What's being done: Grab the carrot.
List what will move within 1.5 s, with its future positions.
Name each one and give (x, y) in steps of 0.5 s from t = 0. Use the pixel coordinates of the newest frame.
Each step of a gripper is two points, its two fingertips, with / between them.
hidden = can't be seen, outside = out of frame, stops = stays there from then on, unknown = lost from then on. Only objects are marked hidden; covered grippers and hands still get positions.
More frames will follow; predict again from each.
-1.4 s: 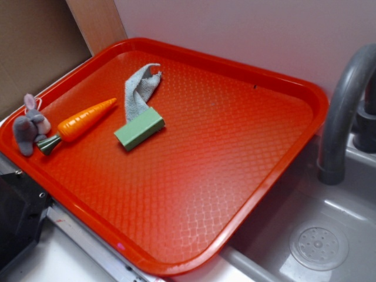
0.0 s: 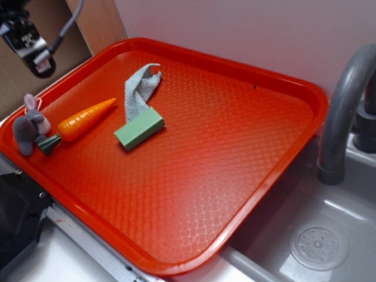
robot's right gripper: (27, 35)/(48, 53) (49, 71)/(66, 90) (69, 100)/(83, 119) (79, 115)/(90, 133)

